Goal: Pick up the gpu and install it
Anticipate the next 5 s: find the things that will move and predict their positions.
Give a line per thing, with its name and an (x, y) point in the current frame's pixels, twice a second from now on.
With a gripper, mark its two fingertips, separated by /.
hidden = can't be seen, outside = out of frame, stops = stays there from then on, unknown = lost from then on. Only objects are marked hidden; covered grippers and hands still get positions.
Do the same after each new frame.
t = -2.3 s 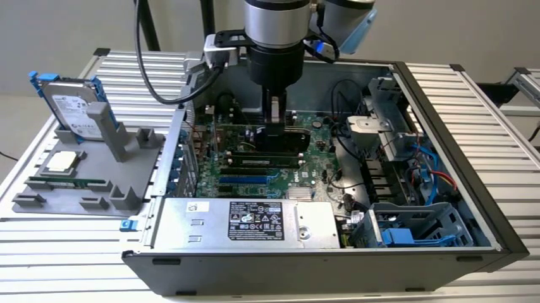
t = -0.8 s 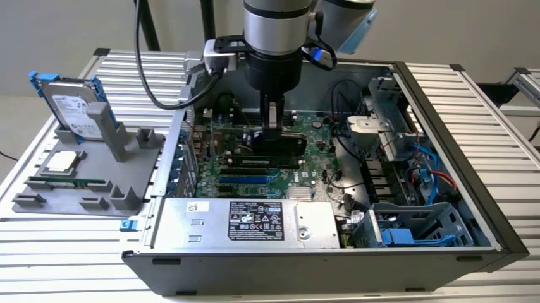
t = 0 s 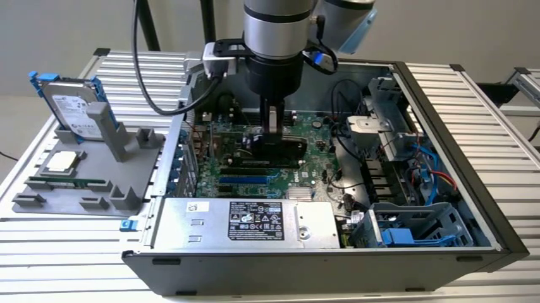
graphics card with black cooler: (258, 147) (258, 149) (258, 151) (258, 153) (257, 154) (257, 155) (256, 156) (255, 157) stops
gripper: (268, 145)/(268, 145) (267, 147)/(267, 147) (267, 149)/(267, 149) (267, 151)/(267, 151) (267, 153)/(267, 153) (267, 154)/(267, 154) (265, 155)/(265, 155) (264, 156)/(264, 156) stops

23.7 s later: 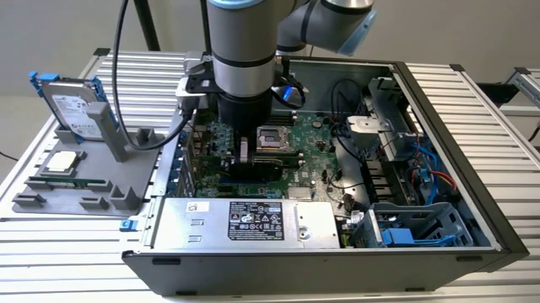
gripper: (245, 168)/(245, 168) (245, 170)/(245, 170) (245, 170)/(245, 170) (245, 169)/(245, 169) (245, 169)/(245, 169) (245, 170)/(245, 170) (245, 171)/(245, 171) (245, 171)/(245, 171) (245, 172)/(245, 172) (246, 150)/(244, 188) (246, 150)/(244, 188)

